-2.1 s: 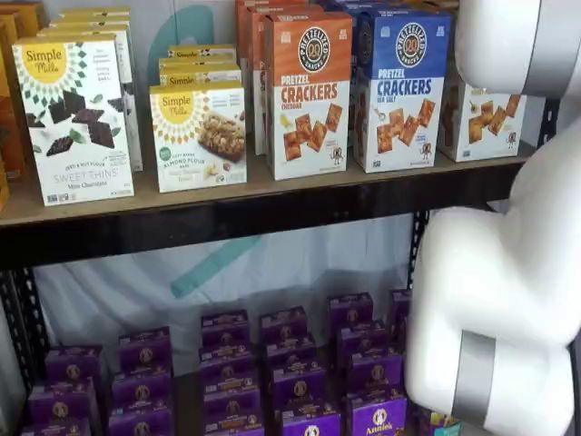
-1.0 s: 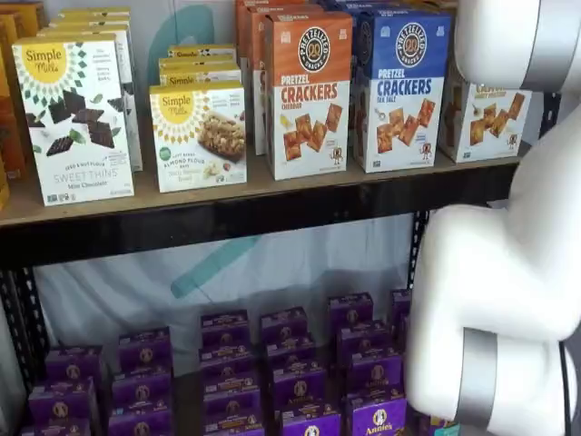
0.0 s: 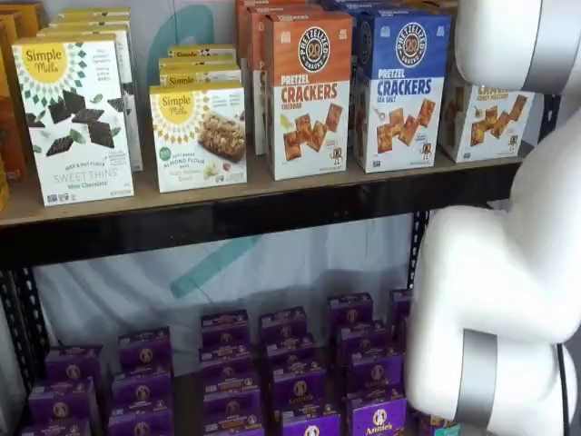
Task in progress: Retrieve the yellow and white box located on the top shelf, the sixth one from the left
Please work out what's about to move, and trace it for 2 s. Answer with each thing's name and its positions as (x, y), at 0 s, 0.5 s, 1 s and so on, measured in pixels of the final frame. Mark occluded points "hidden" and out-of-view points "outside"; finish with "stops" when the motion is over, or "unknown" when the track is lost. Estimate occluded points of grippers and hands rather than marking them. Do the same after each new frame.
yellow and white pretzel crackers box: (492, 86) (493, 87) (495, 88) (504, 98) (515, 118)

